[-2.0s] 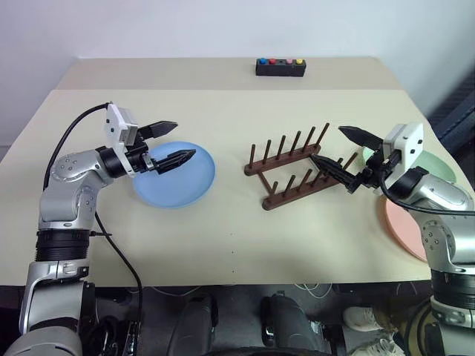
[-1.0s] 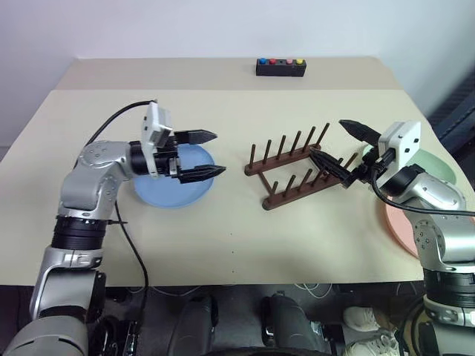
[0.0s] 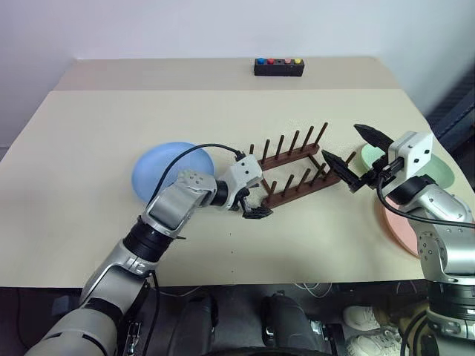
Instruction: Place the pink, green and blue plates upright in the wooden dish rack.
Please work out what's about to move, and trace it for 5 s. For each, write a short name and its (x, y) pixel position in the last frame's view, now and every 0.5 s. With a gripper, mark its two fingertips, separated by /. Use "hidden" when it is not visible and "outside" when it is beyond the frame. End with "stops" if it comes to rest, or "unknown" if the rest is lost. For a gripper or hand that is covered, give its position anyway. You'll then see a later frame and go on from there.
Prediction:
brown wooden dish rack: (298, 168) (298, 168) (295, 161) (278, 145) (281, 154) (288, 158) stops
left gripper: (261, 185)/(273, 212) (263, 193)/(272, 213) (264, 197)/(269, 202) (243, 176)/(246, 181) (239, 176)/(241, 185) (241, 177)/(243, 187) (245, 178)/(248, 190) (242, 159)/(246, 188) (224, 130)/(232, 147) (248, 182)/(250, 185) (255, 204)/(257, 206)
right gripper: (354, 125)/(321, 151) (358, 126)/(324, 151) (358, 128)/(326, 153) (373, 113)/(336, 138) (356, 149)/(329, 177) (358, 164)/(335, 194) (359, 162)/(336, 192) (357, 157)/(334, 188) (347, 155)/(335, 170) (327, 174)/(326, 177) (315, 185)/(313, 188)

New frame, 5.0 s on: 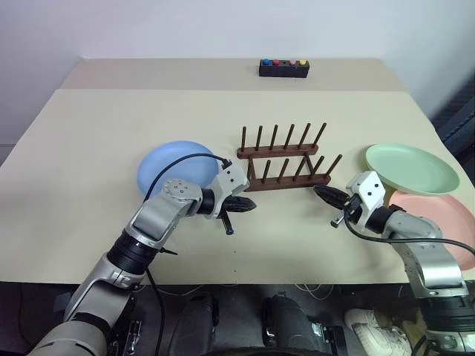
brown wooden dish rack: (287, 160) (286, 159) (288, 153) (288, 150) (286, 143) (285, 140) (282, 136) stops
left gripper: (255, 204)/(257, 206) (252, 190)/(254, 192) (251, 179)/(253, 182) (251, 174)/(253, 176) (248, 166)/(250, 169) (250, 160)/(251, 162) (248, 156)/(249, 159) (246, 154)/(248, 156) (232, 142)/(234, 144) (207, 125)/(218, 139) (203, 124)/(215, 148)
right gripper: (315, 185)/(313, 188) (311, 182)/(310, 184) (312, 179)/(311, 181) (313, 175)/(311, 178) (312, 167)/(311, 170) (315, 163)/(314, 165) (315, 161)/(314, 163) (313, 157)/(312, 159) (314, 151)/(312, 154) (325, 132)/(308, 148) (373, 134)/(343, 152)

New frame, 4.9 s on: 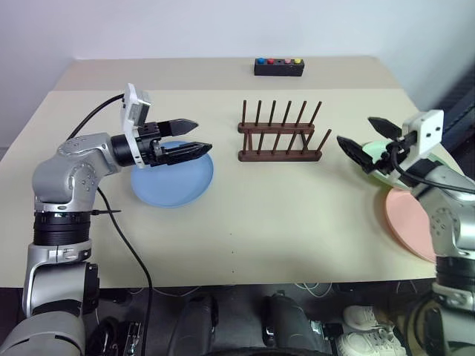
pink plate: (433, 224) (433, 224) (433, 224) (430, 224) (423, 220) (418, 239) (403, 177) (393, 112) (365, 90) (346, 73) (343, 67)
green plate: (407, 165) (407, 165) (407, 165) (407, 165) (403, 164) (392, 168) (390, 169) stops
left gripper: (199, 124)/(212, 146) (217, 127)/(226, 158) (220, 137)/(226, 168) (218, 144)/(222, 176) (219, 148)/(219, 184) (223, 150)/(224, 186) (215, 124)/(221, 158) (207, 105)/(220, 137) (203, 102)/(220, 132) stops
right gripper: (367, 118)/(337, 136) (393, 197)/(367, 215) (402, 215)/(374, 228) (395, 227)/(384, 232) (396, 233)/(390, 236) (405, 254)/(400, 260) (420, 177)/(416, 181) (417, 104)/(413, 107) (386, 72)/(384, 76) (365, 50)/(364, 54) (364, 43)/(362, 46)

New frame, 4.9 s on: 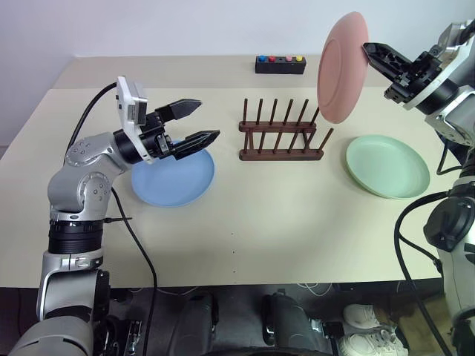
pink plate: (343, 67) (342, 67) (336, 67) (335, 70) (329, 88) (323, 99) (321, 105) stops
left gripper: (202, 102)/(220, 131) (202, 104)/(220, 134) (202, 105)/(220, 136) (203, 105)/(220, 135) (204, 105)/(221, 137) (202, 111)/(219, 142) (201, 130)/(216, 156) (202, 138)/(217, 163) (206, 139)/(219, 166) (214, 150)/(222, 179) (218, 156)/(225, 187)
right gripper: (364, 44)/(362, 47) (365, 42)/(363, 45) (359, 42)/(358, 44) (358, 44)/(356, 47) (350, 64)/(348, 67) (340, 78)/(338, 81) (336, 81)/(336, 86) (357, 59)/(359, 69) (388, 94)/(373, 105) (384, 157)/(361, 171) (372, 179)/(361, 187)

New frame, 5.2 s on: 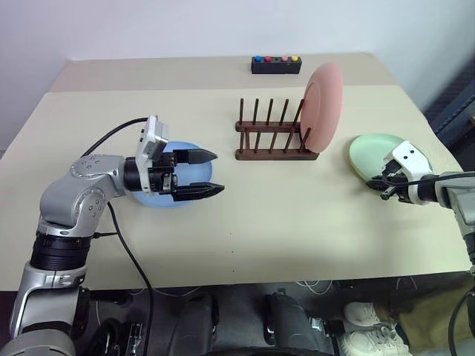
pink plate: (321, 108) (319, 107) (319, 107) (319, 107) (319, 107) (319, 107) (319, 107) (319, 107) (327, 108) (337, 110) (336, 110)
green plate: (391, 165) (413, 117) (412, 18) (350, 0) (310, 39) (301, 59) (297, 73) (292, 88) (290, 97) (286, 106) (285, 106)
left gripper: (218, 156)/(225, 188) (219, 139)/(229, 170) (202, 109)/(219, 139) (194, 113)/(211, 143) (194, 116)/(212, 145) (195, 116)/(212, 145) (195, 117)/(212, 146) (195, 117)/(212, 146) (196, 117)/(212, 146) (196, 117)/(212, 147) (151, 111)/(173, 133)
right gripper: (372, 179)/(366, 183) (397, 112)/(394, 114) (425, 0)/(423, 0) (380, 0)/(379, 0) (339, 0)/(338, 4) (323, 28)/(322, 32) (313, 49)/(312, 52) (304, 70)/(302, 73) (300, 75)/(300, 79) (297, 76)/(299, 81) (311, 79)/(303, 115)

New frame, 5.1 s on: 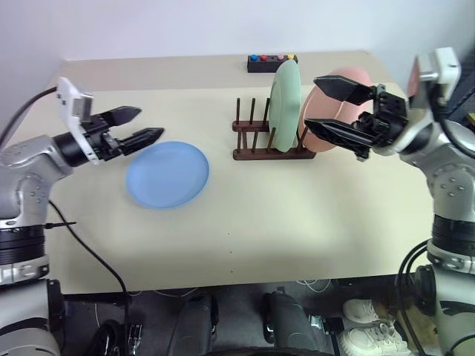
blue plate: (168, 174) (168, 174) (168, 174) (168, 174) (168, 175) (168, 171) (169, 142) (182, 89) (217, 66) (227, 58) (232, 63)
left gripper: (142, 110)/(165, 130) (108, 150)/(114, 151) (131, 161)/(122, 163) (143, 162)/(117, 169) (141, 167)/(124, 171) (135, 170)/(130, 173) (134, 146)/(130, 148) (144, 105)/(142, 109) (174, 90)/(173, 95) (181, 82)/(181, 87) (184, 88)/(185, 93)
right gripper: (314, 80)/(304, 122) (307, 111)/(310, 154) (299, 113)/(301, 154) (297, 112)/(296, 151) (297, 112)/(295, 149) (297, 113)/(294, 149) (297, 108)/(292, 146) (292, 84)/(274, 130) (265, 55)/(246, 125) (243, 110)/(248, 149) (252, 88)/(259, 128)

